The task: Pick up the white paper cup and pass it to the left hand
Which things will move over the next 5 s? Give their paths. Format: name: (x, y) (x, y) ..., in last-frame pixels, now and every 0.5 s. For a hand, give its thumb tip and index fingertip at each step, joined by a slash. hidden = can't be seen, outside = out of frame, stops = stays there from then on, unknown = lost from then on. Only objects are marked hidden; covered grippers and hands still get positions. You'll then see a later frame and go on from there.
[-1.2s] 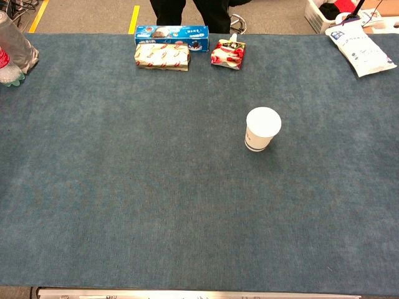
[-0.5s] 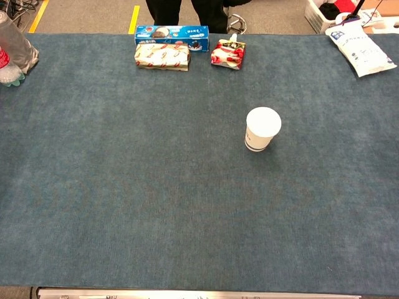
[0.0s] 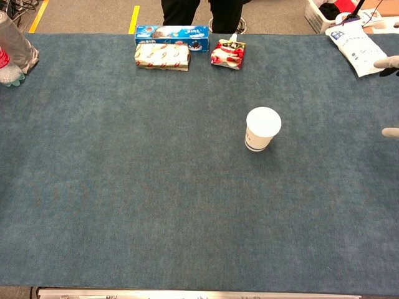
white paper cup: (262, 128) (262, 128) (262, 128) (262, 128) (265, 130) (269, 131) (263, 118) (247, 102) (229, 98) (214, 109) (202, 114)
left robot hand: outside outside outside outside outside outside (41, 151)/(47, 121) (82, 158)/(84, 111) (141, 157)/(137, 94) (177, 149)/(171, 85) (194, 152)/(187, 88)
right robot hand: (383, 132)/(375, 65) (335, 130)/(307, 70) (293, 139)/(257, 83) (277, 145)/(246, 102) (274, 147)/(251, 114) (275, 146)/(260, 120) (267, 133)/(255, 106) (251, 119)/(240, 90) (233, 116)/(221, 86) (219, 126)/(205, 97) (208, 130)/(193, 102)

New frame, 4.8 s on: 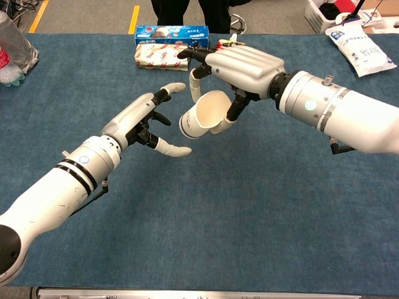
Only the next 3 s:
white paper cup: (206, 114) (198, 114) (197, 115) (199, 116) (199, 118) (198, 120) (195, 118)
left robot hand: (190, 151)/(185, 86) (197, 153)/(189, 93) (193, 149)/(188, 103) (194, 147)/(188, 109) (194, 147)/(188, 112) (194, 146)/(185, 116) (192, 147)/(181, 116)
right robot hand: (212, 130)/(197, 102) (204, 131)/(189, 102) (204, 132)/(189, 103) (205, 133)/(190, 104) (205, 135)/(191, 106) (206, 136)/(192, 108) (206, 139)/(166, 77)

